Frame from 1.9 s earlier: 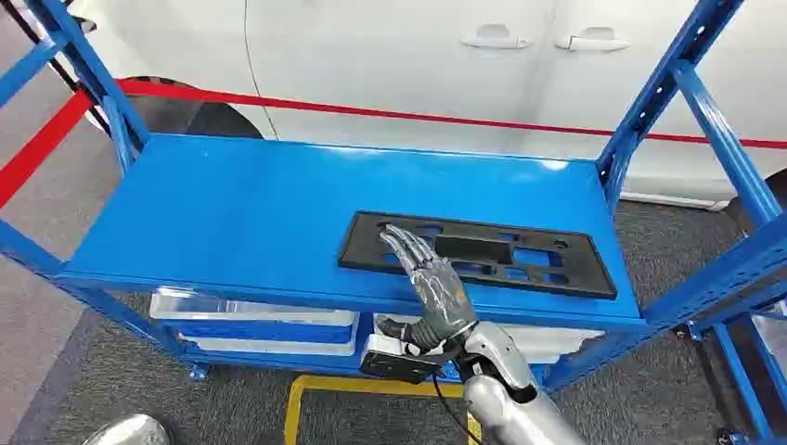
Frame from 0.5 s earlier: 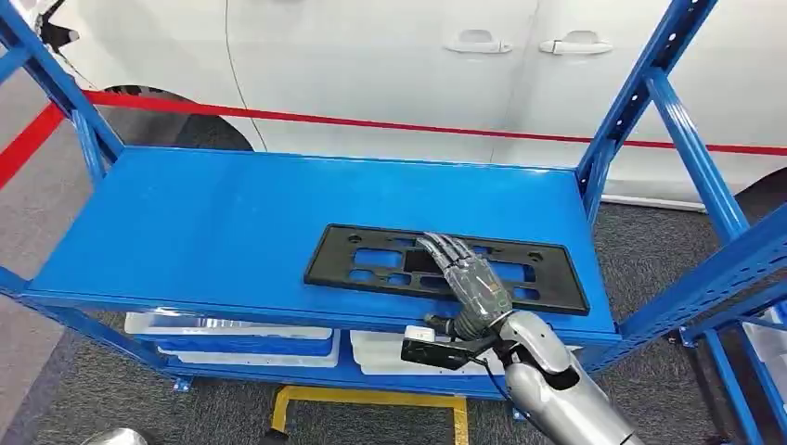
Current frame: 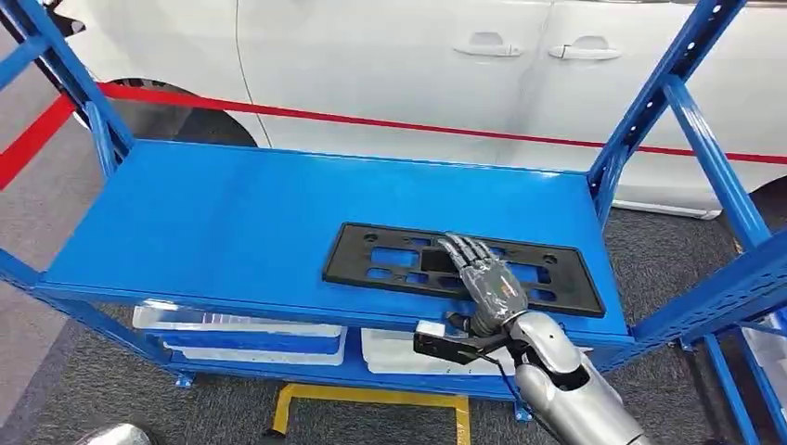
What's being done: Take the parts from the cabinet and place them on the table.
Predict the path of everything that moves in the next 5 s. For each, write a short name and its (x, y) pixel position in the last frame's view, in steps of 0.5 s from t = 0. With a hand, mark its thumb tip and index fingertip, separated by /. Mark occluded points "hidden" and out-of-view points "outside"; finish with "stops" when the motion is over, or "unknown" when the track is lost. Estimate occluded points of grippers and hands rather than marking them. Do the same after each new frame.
black license plate holder: (462, 269) (443, 267) (450, 266) (458, 265) (429, 254) (367, 259) (339, 270) (339, 272) (340, 272) (342, 270) (345, 267)
right robot hand: (448, 317)/(439, 241) (464, 315)/(461, 240) (476, 305)/(471, 249) (489, 296)/(481, 258) (468, 291)/(456, 262) (422, 303)/(408, 274) (403, 315)/(389, 286) stops

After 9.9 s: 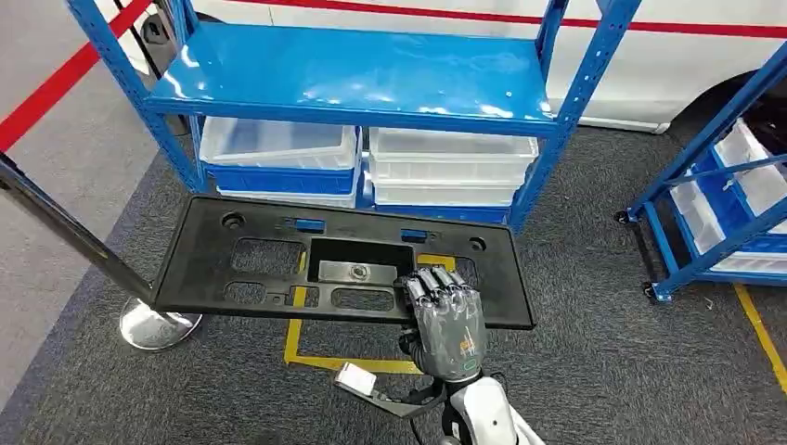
black license plate holder: (347, 263) (360, 268) (382, 270) (396, 266) (408, 259) (421, 257) (442, 256) (490, 258) (529, 264) (568, 269) (577, 274)
right robot hand: (412, 311)/(400, 280) (421, 316)/(409, 286) (439, 322)/(430, 292) (455, 322)/(447, 290) (470, 320)/(462, 286) (481, 321)/(474, 288) (498, 324)/(493, 291) (538, 334)/(540, 299) (571, 344)/(575, 309) (605, 353)/(611, 318) (611, 358)/(619, 322)

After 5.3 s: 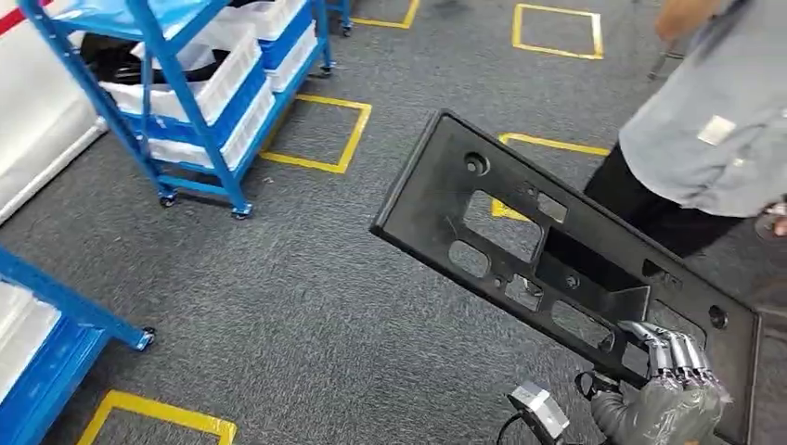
black license plate holder: (578, 277) (581, 280) (583, 284) (584, 285) (587, 285) (590, 286) (590, 286) (591, 286) (588, 288) (583, 290) (579, 292)
right robot hand: (611, 360)/(620, 325) (615, 367)/(624, 331) (617, 372)/(627, 337) (618, 373)/(627, 339) (622, 373)/(632, 339) (625, 375)/(635, 340) (625, 374)/(635, 339) (626, 374)/(637, 339) (622, 375)/(632, 341) (617, 376)/(627, 343) (612, 377)/(621, 345)
human hand on the right: (769, 213)/(777, 234) (698, 174)/(703, 194) (629, 140)/(632, 158) (558, 116)/(563, 132) (489, 100)/(497, 114) (434, 91)/(443, 105) (371, 86)/(382, 101) (308, 92)/(320, 106) (252, 108)/(266, 120) (197, 125)/(214, 136) (142, 143)/(162, 152)

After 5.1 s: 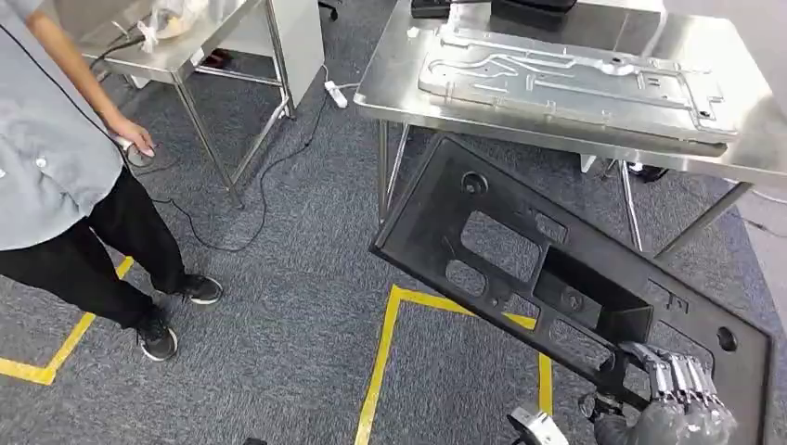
human hand on the right: (132, 146)/(151, 155) (115, 156)/(135, 165) (105, 161)/(126, 170) (101, 163)/(122, 173) (95, 163)/(116, 172) (62, 181)/(84, 189) (36, 194)/(58, 202) (25, 200)/(47, 207) (17, 200)/(40, 208) (10, 206)/(33, 215) (4, 212)/(23, 220)

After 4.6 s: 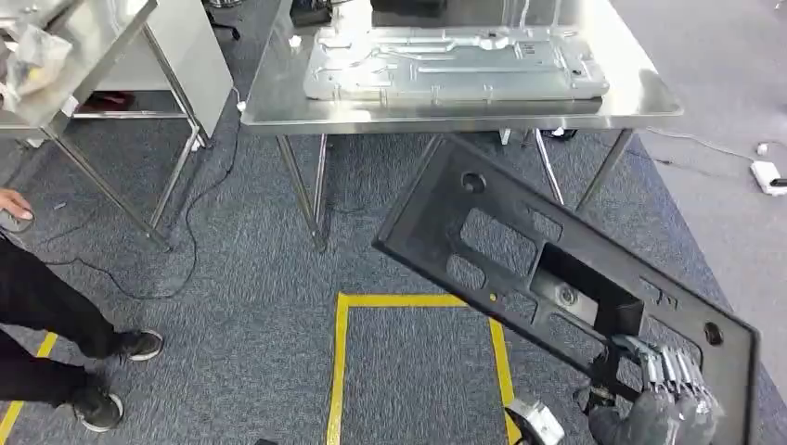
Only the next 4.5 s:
black license plate holder: (573, 289) (575, 288) (576, 287) (577, 286) (575, 282) (572, 275) (568, 266) (563, 256) (559, 249) (554, 244)
right robot hand: (605, 371)/(612, 338) (607, 370)/(615, 337) (608, 369)/(617, 336) (609, 369)/(618, 336) (607, 366)/(616, 333) (606, 359)/(613, 325) (605, 350)/(613, 316) (603, 341)/(612, 307) (600, 333)/(607, 299) (595, 327)/(601, 293)

